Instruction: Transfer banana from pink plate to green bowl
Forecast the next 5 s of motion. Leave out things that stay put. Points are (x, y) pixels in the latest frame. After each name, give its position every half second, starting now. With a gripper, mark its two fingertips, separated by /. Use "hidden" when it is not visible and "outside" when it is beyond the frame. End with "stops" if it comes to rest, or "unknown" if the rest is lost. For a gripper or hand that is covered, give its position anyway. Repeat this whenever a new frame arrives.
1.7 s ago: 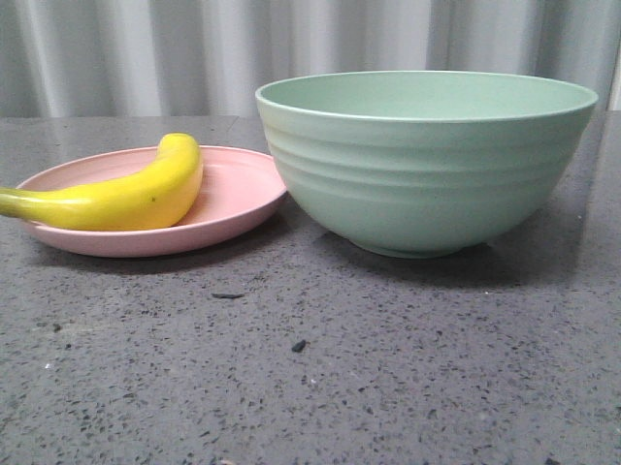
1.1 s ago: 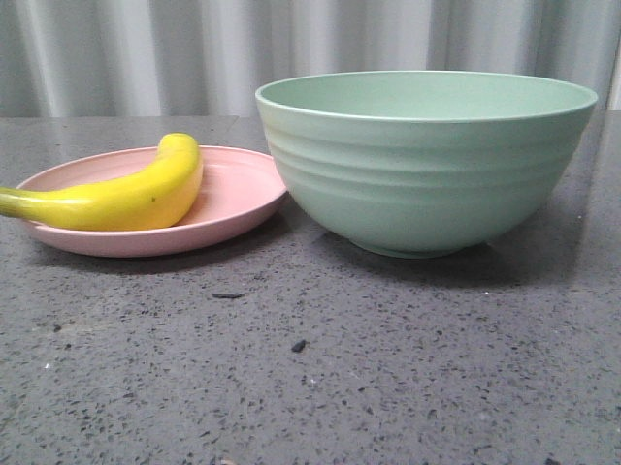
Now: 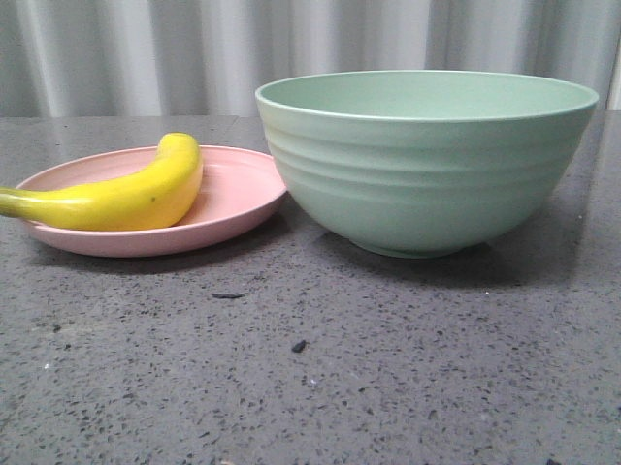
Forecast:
yellow banana: (122, 196) (122, 196) (122, 196) (122, 196) (122, 196) (122, 196) (122, 196) (124, 185) (133, 133) (203, 100) (299, 76)
left black gripper: outside outside outside outside outside outside outside (185, 207)/(139, 177) (191, 151)/(146, 121) (268, 118)/(215, 87) (375, 95)/(312, 62)

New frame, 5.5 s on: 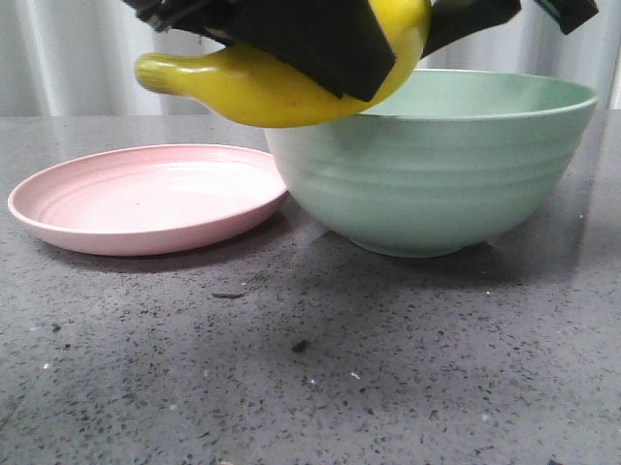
yellow banana: (299, 74) (325, 50) (417, 81) (435, 124) (430, 131) stops
right black gripper: (413, 56)/(408, 23) (435, 21)/(419, 2) (493, 16)/(456, 2) (493, 19)/(478, 3) outside outside outside outside outside outside outside

